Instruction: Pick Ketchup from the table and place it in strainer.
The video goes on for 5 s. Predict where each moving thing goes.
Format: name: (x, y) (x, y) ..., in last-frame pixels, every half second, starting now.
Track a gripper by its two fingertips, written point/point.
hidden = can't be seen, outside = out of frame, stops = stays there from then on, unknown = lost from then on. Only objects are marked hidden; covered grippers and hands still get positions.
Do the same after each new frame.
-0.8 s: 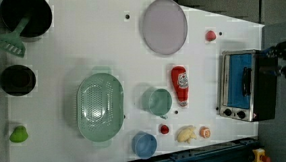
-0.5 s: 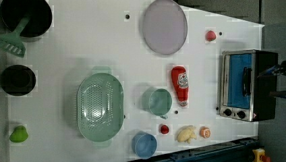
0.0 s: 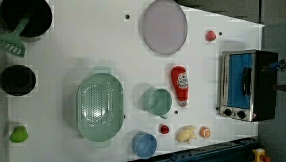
red ketchup bottle: (180, 85) (180, 85) (180, 85) (180, 85) (180, 86) (181, 87) (190, 88) (223, 87) (184, 95) (143, 104) (104, 112)
robot gripper: (262, 68)/(274, 87) (230, 72)/(242, 82) (199, 76)/(211, 77) (187, 82)/(199, 82) (177, 87)/(188, 86) (175, 87)/(186, 87) (182, 86)/(193, 87) (213, 84)/(223, 86) (174, 91)/(185, 92) (133, 98)/(144, 99) (98, 104)/(110, 105)

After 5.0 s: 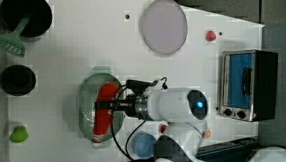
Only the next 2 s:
red ketchup bottle: (105, 112) (103, 110) (101, 108) stops
robot gripper: (95, 105)/(107, 106) (131, 89)/(146, 95) (167, 72)/(185, 85) (240, 76)/(253, 98) (277, 71)/(285, 90)

